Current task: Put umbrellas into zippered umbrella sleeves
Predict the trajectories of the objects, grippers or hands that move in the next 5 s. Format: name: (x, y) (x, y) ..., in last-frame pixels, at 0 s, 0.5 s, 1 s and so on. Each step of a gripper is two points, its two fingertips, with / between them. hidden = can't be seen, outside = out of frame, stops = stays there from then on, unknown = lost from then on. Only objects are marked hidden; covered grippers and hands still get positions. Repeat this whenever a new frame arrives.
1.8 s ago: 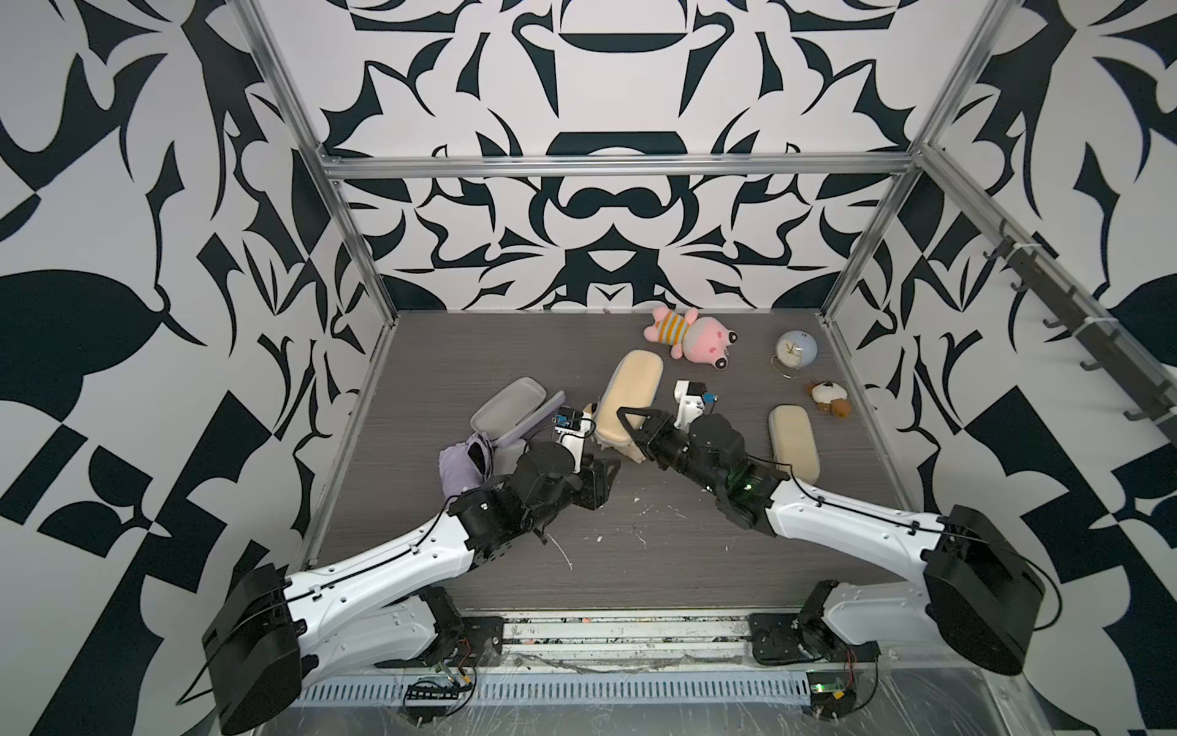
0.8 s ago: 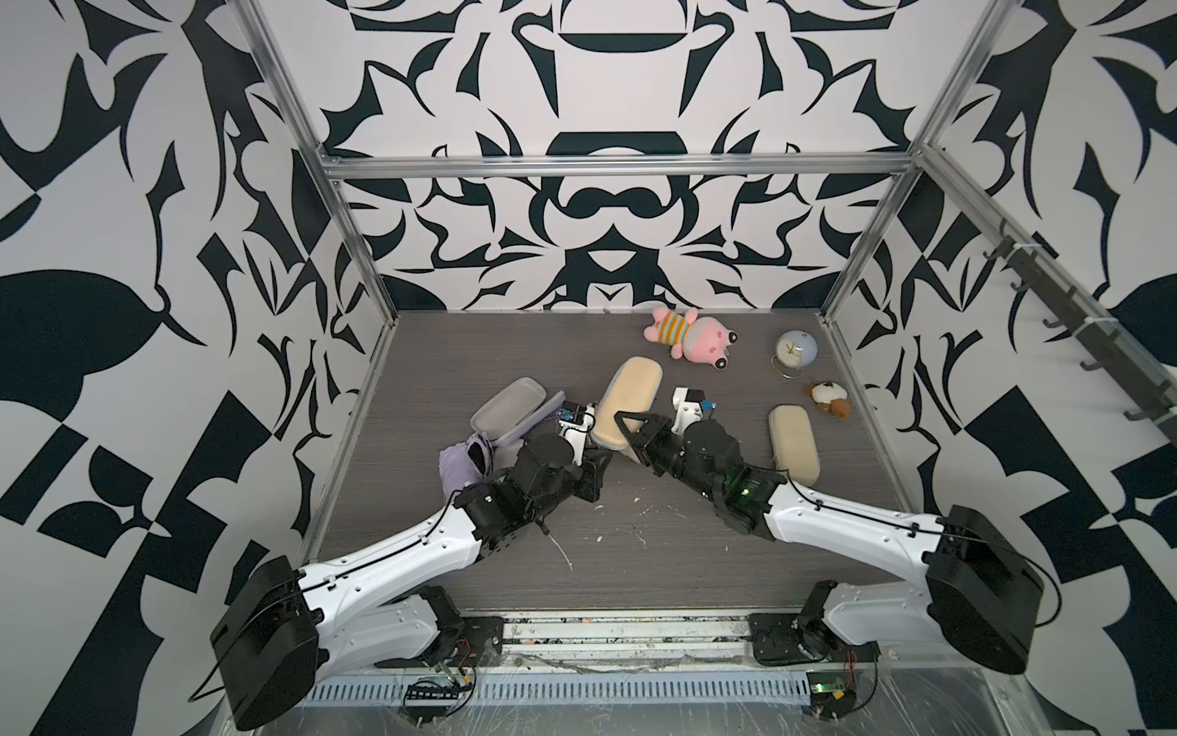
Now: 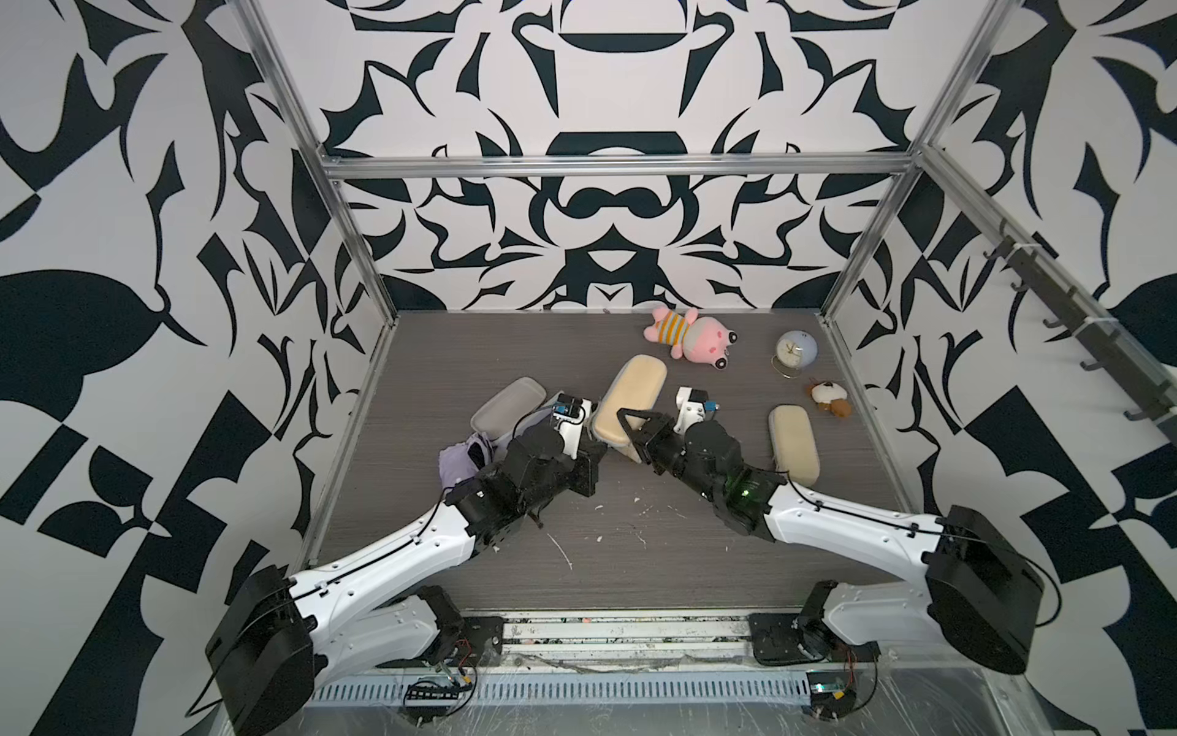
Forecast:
beige zippered umbrella sleeve: (629, 405) (636, 407) (644, 408) (640, 412) (651, 412) (713, 451) (735, 465) (751, 469) (757, 464) stops
left gripper: (605, 445)/(601, 442) (617, 451)/(612, 446) (609, 443)/(603, 440) (597, 440)/(593, 436) (612, 445)/(609, 440) (645, 454)/(638, 445) (624, 432)/(616, 421) (552, 419)/(545, 406) (496, 420)/(489, 402) (487, 421)/(478, 401) (482, 424)/(472, 405)
right gripper: (618, 410)/(633, 432) (624, 413)/(637, 436) (631, 416)/(644, 440) (624, 423)/(640, 443) (638, 427)/(653, 445) (706, 467)/(719, 469) (718, 466)/(744, 464) (714, 461)/(736, 471) (623, 441)/(630, 433) (533, 425)/(541, 405) (524, 441)/(530, 425)

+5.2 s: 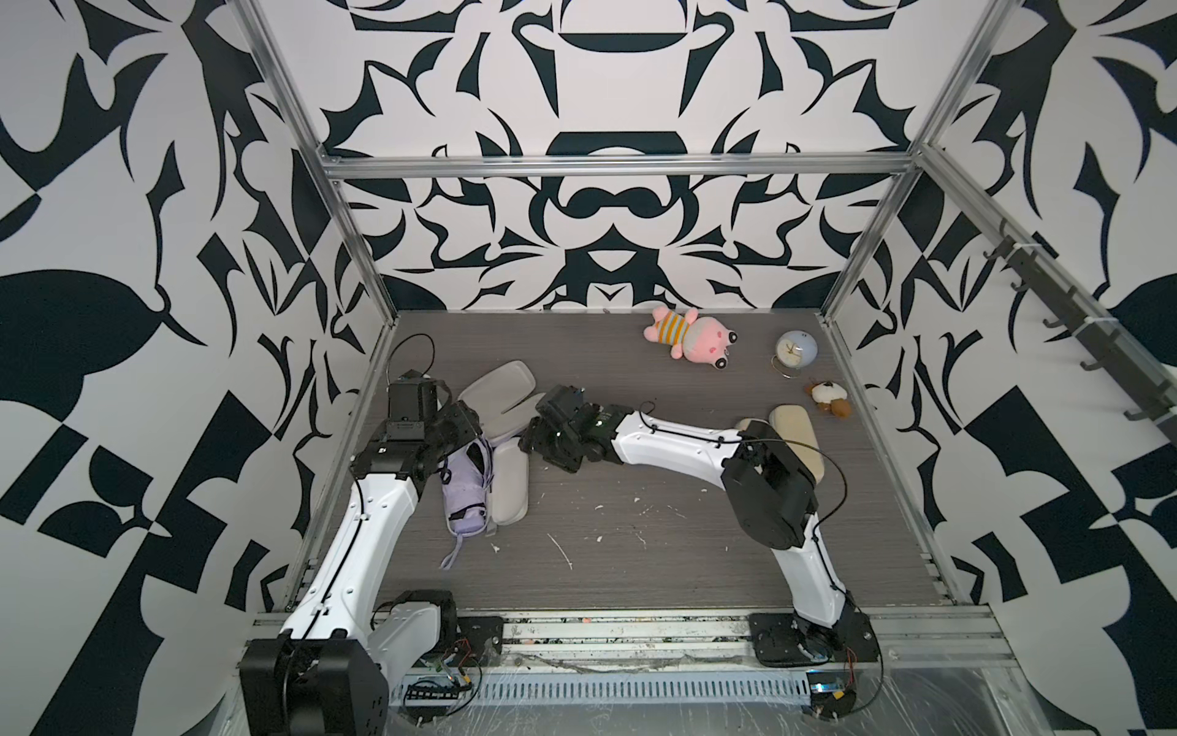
beige sleeve with grey lining: (491, 482) (503, 475) (562, 440) (625, 409) (689, 460) (665, 508) stops
beige folded umbrella: hidden hidden (616, 432) (616, 432) (614, 433) (606, 434) (605, 434) (605, 434) (612, 412) (690, 465) (695, 498)
lavender folded umbrella: (467, 488) (479, 488) (545, 450) (533, 457) (523, 459) (483, 465) stops
lavender sleeve with grey lining: (502, 399) (500, 399) (524, 368) stops
left gripper: (480, 425)/(469, 407) (485, 425)/(472, 407) (487, 425)/(474, 407) (529, 427)/(519, 410) (597, 454)/(589, 439) (555, 458)/(545, 443) (562, 453)/(551, 438) (568, 456)/(557, 443) (601, 472)/(590, 457) (634, 488)/(625, 477) (633, 491)/(625, 480)
right gripper: (520, 447)/(526, 432) (526, 471)/(528, 455) (540, 432)/(548, 424) (656, 412)/(658, 396) (723, 456)/(727, 444) (695, 484)/(702, 473) (623, 439)/(625, 413) (594, 424)/(621, 427) (602, 397)/(623, 401) (677, 461)/(699, 461) (675, 495)/(699, 496)

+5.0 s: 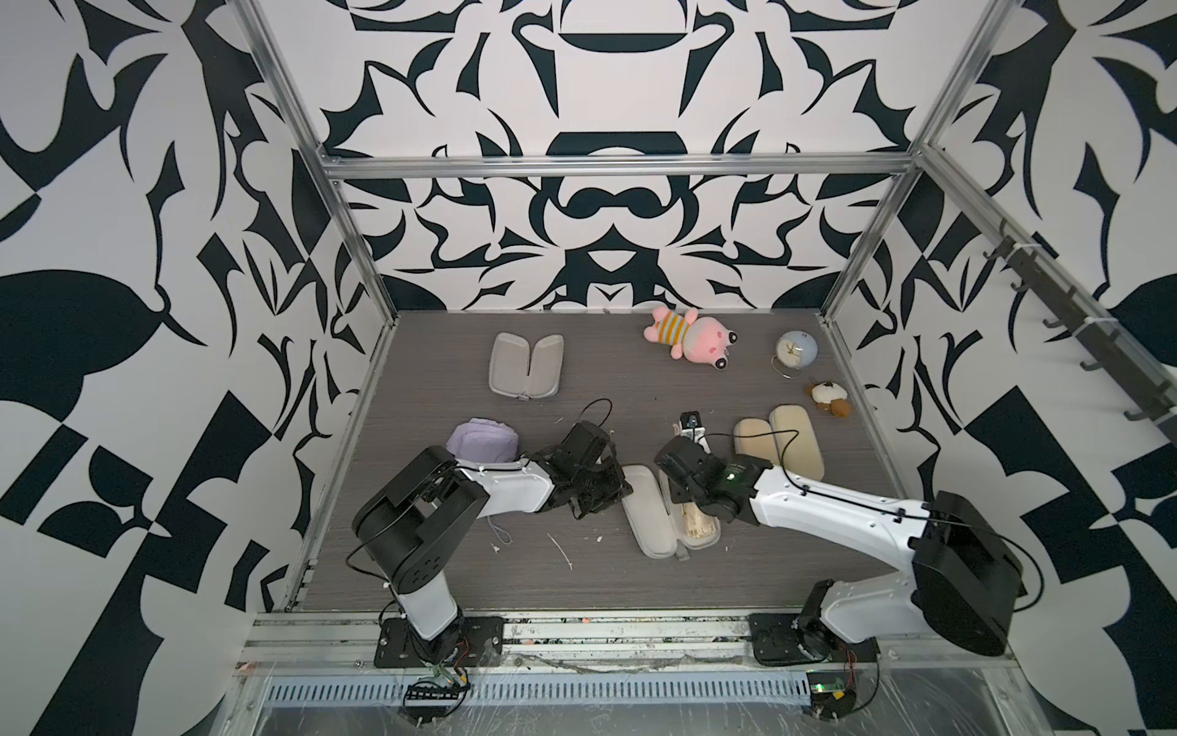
beige sleeve with grey lining: (669, 510) (666, 513) (663, 511) (668, 508) (680, 508) (689, 505) (691, 504) (690, 503) (684, 505) (676, 503) (669, 483)
beige folded umbrella: (695, 500) (687, 514) (679, 509) (679, 505) (688, 507) (701, 514) (704, 514) (693, 507) (693, 509) (693, 508) (681, 474)
left gripper: (633, 491)/(625, 480) (631, 490)/(624, 480) (632, 480)/(625, 471) (645, 471)/(638, 463) (668, 466)/(661, 457) (678, 469)/(669, 459) (682, 472)/(671, 462) (690, 500)/(702, 481) (684, 477)/(679, 467) (658, 504)/(651, 495) (642, 495)/(636, 486)
right gripper: (675, 497)/(699, 499) (656, 511)/(672, 514) (657, 491)/(666, 484) (668, 473)/(674, 460) (672, 482)/(679, 471) (684, 478)/(692, 471) (702, 492)/(708, 477) (712, 511)/(718, 501) (705, 489)/(715, 484) (680, 507)/(706, 512) (670, 476)/(695, 479)

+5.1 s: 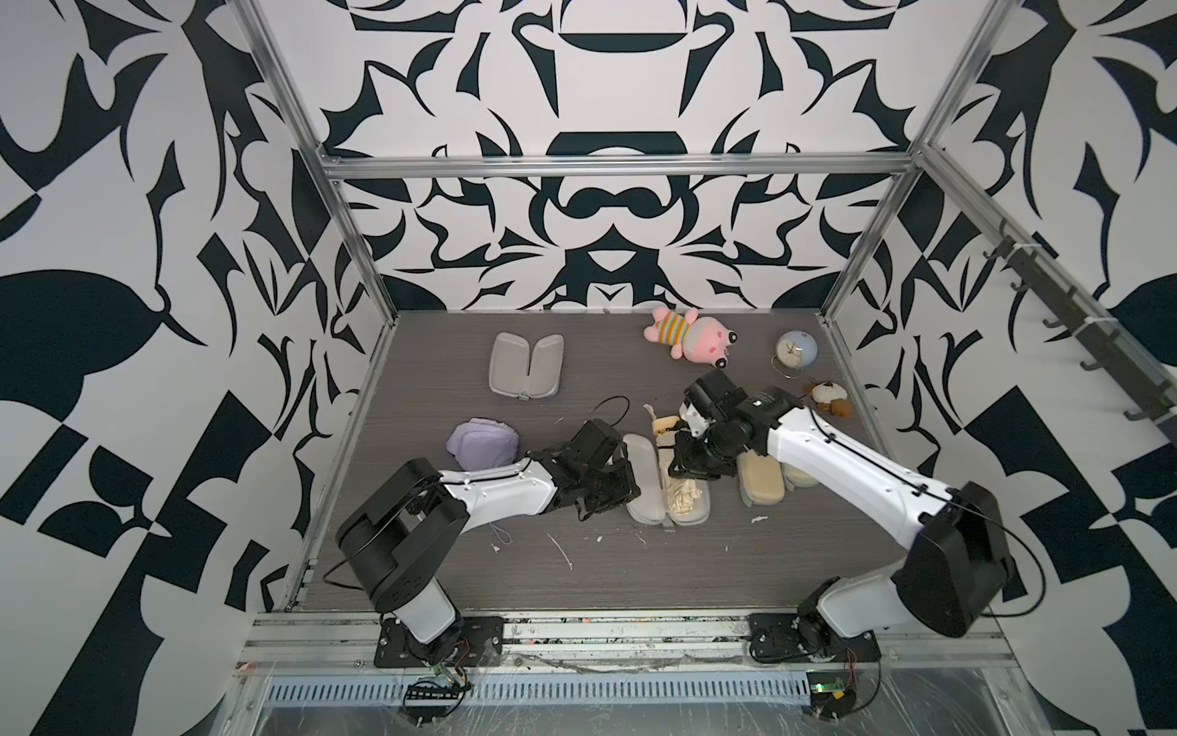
beige sleeve with grey lining: (668, 480) (653, 482) (659, 495) (663, 493) (663, 491) (660, 491) (664, 502) stops
beige folded umbrella: (679, 469) (691, 541) (695, 511) (690, 503) (683, 498) (677, 495) (680, 510) stops
left gripper: (640, 493)/(635, 484) (627, 495)/(623, 486) (637, 508)/(636, 497) (643, 507)/(641, 496) (644, 506)/(642, 495) (640, 506)/(638, 495) (638, 513)/(636, 502) (638, 513)/(636, 502) (640, 513)/(636, 502) (659, 498)/(652, 490) (668, 489)/(660, 482)
right gripper: (669, 471)/(693, 473) (686, 541)/(717, 530) (689, 513)/(714, 503) (684, 506)/(706, 498) (674, 499)/(698, 494) (662, 495)/(691, 493) (664, 493)/(693, 491) (671, 512)/(691, 508) (675, 510)/(693, 504) (670, 496)/(678, 478) (682, 478)/(703, 482)

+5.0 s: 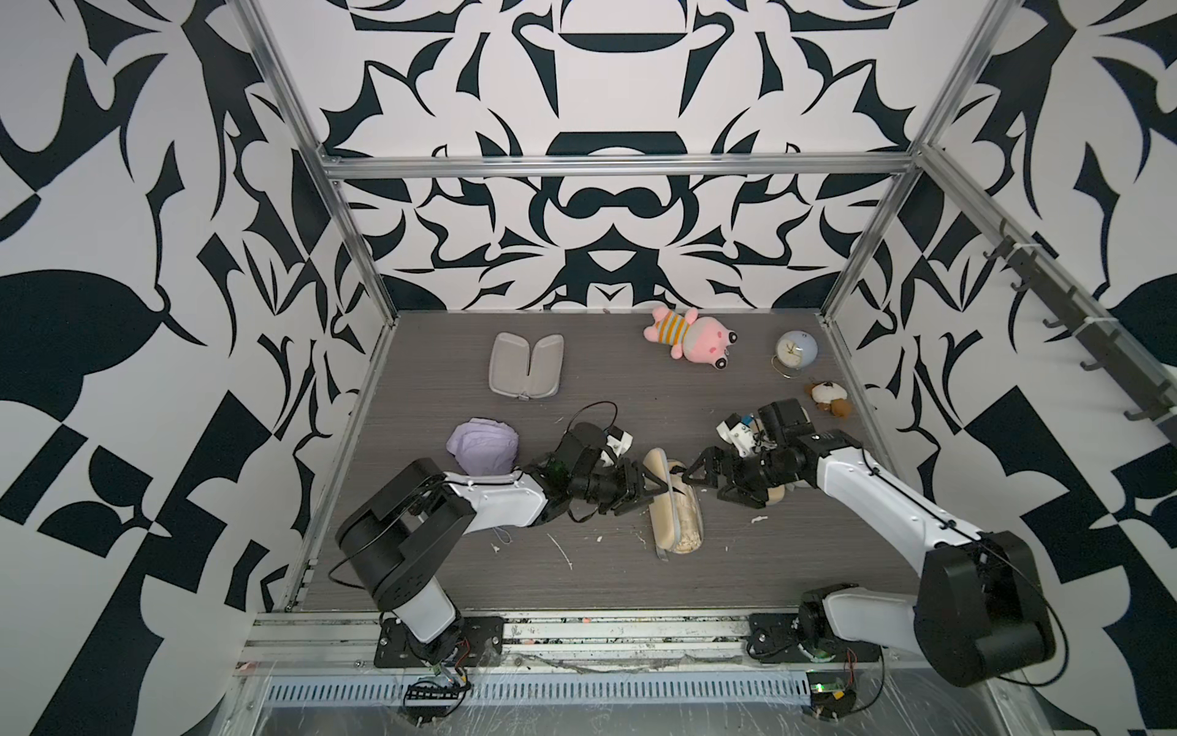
beige sleeve with grey lining: (673, 502) (675, 503) (670, 503) (650, 492) (642, 488) (652, 489) (660, 487) (658, 465) (649, 421) (638, 417) (627, 420)
left gripper: (668, 489)/(660, 482) (666, 491)/(664, 482) (636, 502)/(655, 485) (618, 527)/(642, 504) (605, 514)/(623, 495) (615, 506)/(631, 491) (628, 506)/(642, 493) (628, 489)/(642, 475) (616, 456)/(631, 436) (618, 434)/(608, 425) (612, 427)/(596, 421)
right gripper: (682, 478)/(703, 482) (676, 493)/(696, 488) (668, 497)/(697, 509) (652, 488)/(681, 505) (651, 478)/(678, 500) (674, 473)/(700, 484) (650, 493)/(682, 512) (648, 472)/(677, 491) (635, 425)/(661, 453) (631, 414)/(655, 446) (644, 396)/(666, 427)

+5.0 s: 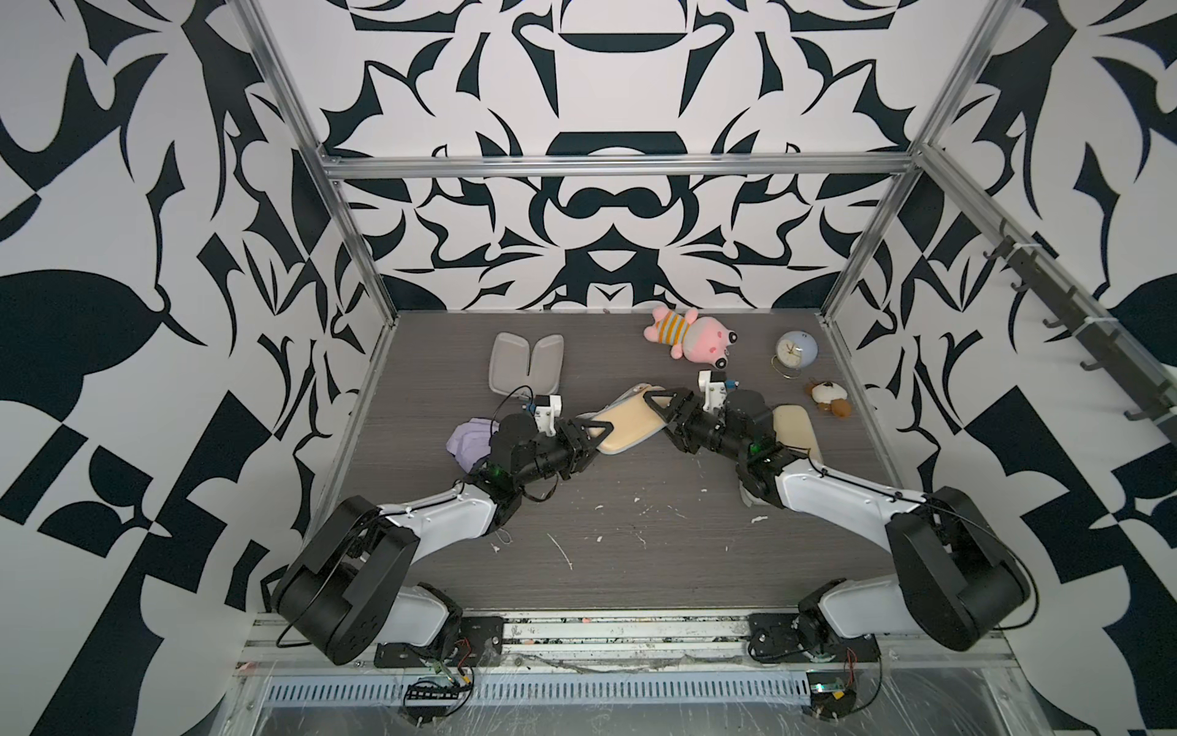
beige sleeve with grey lining: (627, 420) (620, 421) (620, 421) (615, 416) (610, 411) (610, 413) (609, 461) (612, 465) (608, 463) (604, 460) (598, 458)
left gripper: (612, 427)/(596, 421) (606, 427)/(589, 421) (609, 425)/(592, 421) (608, 422)/(591, 412) (607, 419)/(589, 403) (610, 424)/(594, 403) (606, 472)/(604, 448) (608, 476)/(606, 452) (604, 474)/(602, 450) (600, 471)/(598, 448) (596, 462)/(590, 438)
right gripper: (644, 396)/(666, 427) (638, 406)/(663, 436) (627, 394)/(653, 429) (640, 399)/(665, 429) (653, 404)/(677, 430) (662, 421)/(683, 447) (642, 449)/(673, 462) (626, 470)/(657, 471) (622, 474)/(652, 474) (617, 478)/(647, 476) (611, 478)/(644, 478)

